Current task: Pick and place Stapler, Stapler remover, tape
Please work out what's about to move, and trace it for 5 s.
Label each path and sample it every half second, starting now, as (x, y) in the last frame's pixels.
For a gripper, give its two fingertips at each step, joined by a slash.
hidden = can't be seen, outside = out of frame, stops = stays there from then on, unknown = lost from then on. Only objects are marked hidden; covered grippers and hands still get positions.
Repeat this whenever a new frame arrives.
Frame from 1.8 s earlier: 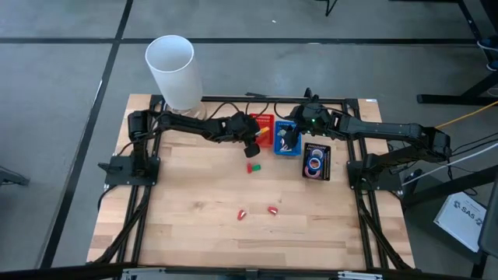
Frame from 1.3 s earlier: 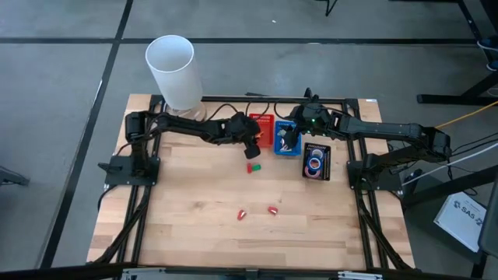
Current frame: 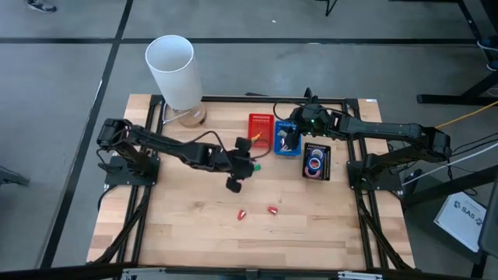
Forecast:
robot's left gripper: (256, 162)/(254, 169) (248, 173)/(243, 178) (252, 169)/(246, 173) (253, 167)/(248, 171) (253, 168)/(248, 172) (254, 167)/(249, 171) (253, 167)/(249, 172) (251, 168)/(246, 173) (251, 166)/(247, 171) stops
robot's right gripper: (281, 128)/(286, 121) (283, 130)/(287, 123) (283, 140)/(285, 132) (293, 159)/(295, 150) (302, 171)/(302, 162) (306, 183)/(304, 173) (309, 189)/(306, 179) (315, 185)/(312, 175) (314, 180)/(312, 170) stops

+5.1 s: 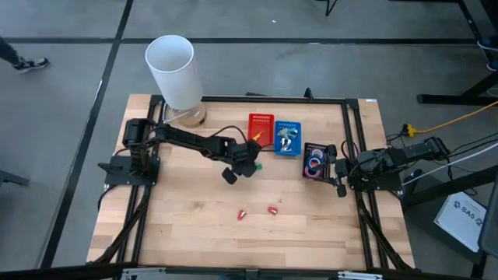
small red stapler: hidden hidden hidden hidden (260, 159) (263, 146) hidden hidden hidden hidden (261, 129)
robot's left gripper: (254, 164)/(249, 169) (252, 161)/(248, 166) (251, 167)/(249, 169) (253, 166)/(252, 168) (261, 158)/(259, 161) (266, 145)/(266, 148) (266, 127)/(266, 130) (265, 124)/(265, 127) (263, 121)/(264, 128) (270, 126)/(270, 133) (275, 150)/(274, 157)

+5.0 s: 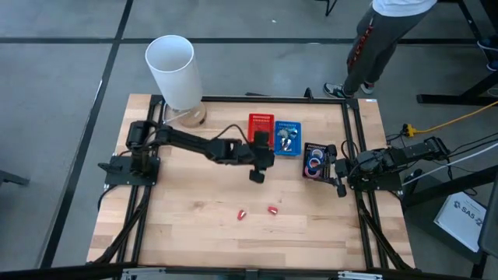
robot's left gripper: (275, 152)/(274, 159) (270, 170)/(269, 177) (261, 166)/(260, 172) (262, 163)/(262, 169) (263, 166)/(263, 171) (265, 170)/(265, 173) (268, 173)/(267, 177) (271, 170)/(271, 173) (272, 153)/(272, 157) (267, 130)/(267, 133) (264, 131)/(264, 134)

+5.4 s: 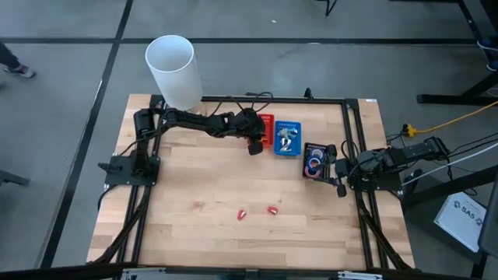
robot's left gripper: (265, 132)/(266, 135) (266, 128)/(267, 135) (268, 141)/(269, 149) (267, 161)/(268, 168) (254, 173)/(257, 180) (243, 183)/(248, 194) (242, 195)/(247, 206) (244, 195)/(247, 207) (244, 186)/(248, 198) (234, 205)/(236, 218) (230, 209)/(232, 222)

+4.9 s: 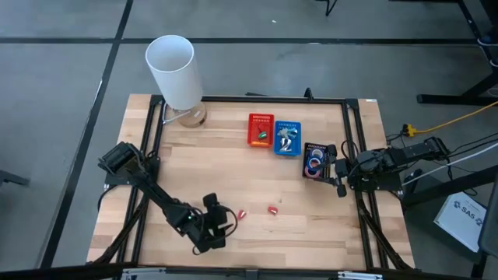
red and silver staple remover: (241, 215) (241, 215) (242, 213) (242, 211) (246, 205) (254, 188) (260, 165) (265, 153) (268, 141) (266, 134) (261, 131)
robot's left gripper: (231, 211)/(233, 224) (235, 215)/(237, 227) (240, 209)/(244, 221) (243, 202)/(245, 209) (247, 201)/(248, 203) (256, 187)/(257, 190) (264, 164)/(265, 167) (270, 154)/(270, 157) (273, 135)/(273, 139) (273, 133)/(272, 136) (267, 130)/(267, 133)

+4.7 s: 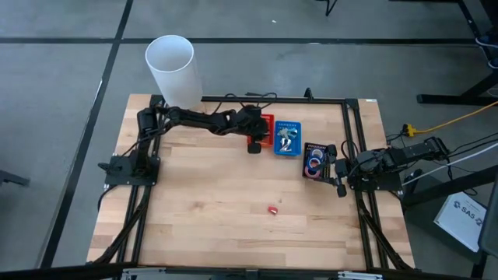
robot's left gripper: (269, 132)/(269, 135) (266, 128)/(266, 131) (267, 122)/(267, 131) (272, 125)/(270, 134) (278, 138)/(275, 147) (280, 167)/(275, 176) (274, 205)/(267, 213) (269, 214)/(262, 222) (276, 206)/(270, 214) stops

